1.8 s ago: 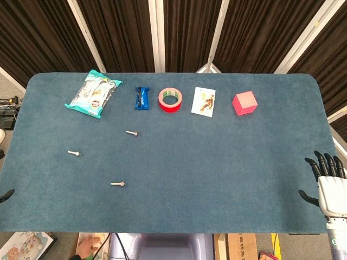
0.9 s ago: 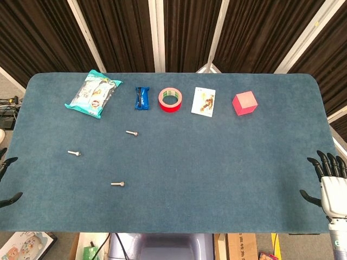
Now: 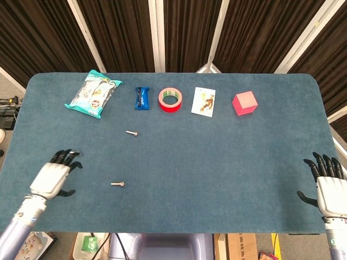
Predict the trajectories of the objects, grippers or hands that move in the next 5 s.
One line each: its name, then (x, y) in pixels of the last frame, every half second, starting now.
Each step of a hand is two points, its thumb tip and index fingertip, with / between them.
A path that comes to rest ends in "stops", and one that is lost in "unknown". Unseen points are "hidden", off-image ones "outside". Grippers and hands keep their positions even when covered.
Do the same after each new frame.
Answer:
left robot hand: (75, 191)/(81, 167) (100, 194)/(105, 174) (108, 190)/(111, 178) (113, 187)/(115, 180) (114, 187)/(116, 180) (114, 186)/(115, 180) (113, 185)/(115, 180) (114, 184)/(115, 180) (115, 182)/(118, 179) (119, 182)/(122, 180) (119, 184)/(123, 182)
right robot hand: (298, 192)/(304, 160) (298, 192)/(305, 159) (299, 191)/(307, 159) stops

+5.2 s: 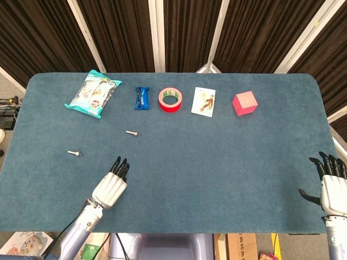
left robot hand: (119, 185)/(123, 183) (120, 187)/(128, 181) (93, 169)/(103, 154) (73, 156)/(77, 138) (68, 154)/(72, 139) (69, 157)/(72, 145) (69, 155)/(71, 147) (68, 155)/(71, 148) stops

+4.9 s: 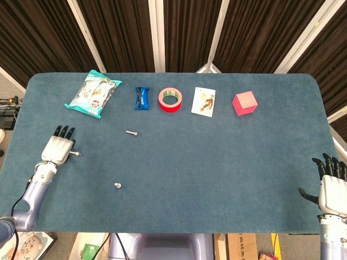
left robot hand: (69, 154)/(72, 150) (70, 155)/(73, 151) (70, 155)/(72, 151) (70, 155)/(73, 151) (70, 155)/(72, 152) (70, 156)/(73, 152) (72, 156)/(75, 152) (78, 152)/(81, 149) (85, 151)/(89, 148) (86, 153)/(91, 151) (85, 154)/(90, 152)

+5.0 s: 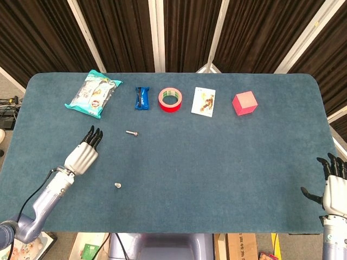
left robot hand: (85, 154)/(90, 152) (83, 155)/(88, 152) (82, 156)/(87, 153) (82, 157)/(89, 154) (81, 151)/(89, 138) (91, 145)/(98, 124) (105, 140)/(110, 119) (117, 138)/(121, 122) (124, 136)/(128, 125) (127, 135)/(130, 127) (128, 135)/(131, 130)

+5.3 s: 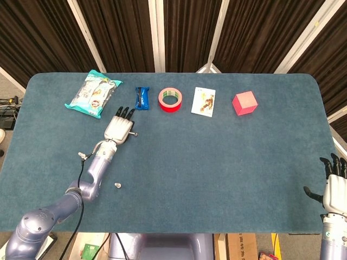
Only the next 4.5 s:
left robot hand: (128, 134)/(131, 131) (128, 135)/(131, 132) (130, 131)/(133, 128) (130, 132)/(134, 128) (128, 133)/(133, 131) (128, 134)/(135, 132) (133, 136)/(144, 126) (116, 136)/(121, 116) (57, 151)/(52, 123) (20, 176)/(12, 146)
right robot hand: (304, 187)/(320, 158) (304, 187)/(320, 158) (303, 187)/(319, 158) (302, 187)/(318, 158) (303, 187)/(319, 158) (304, 187)/(320, 158) (303, 187)/(319, 158) (301, 187)/(316, 158) (299, 188)/(311, 158) (296, 190)/(305, 158)

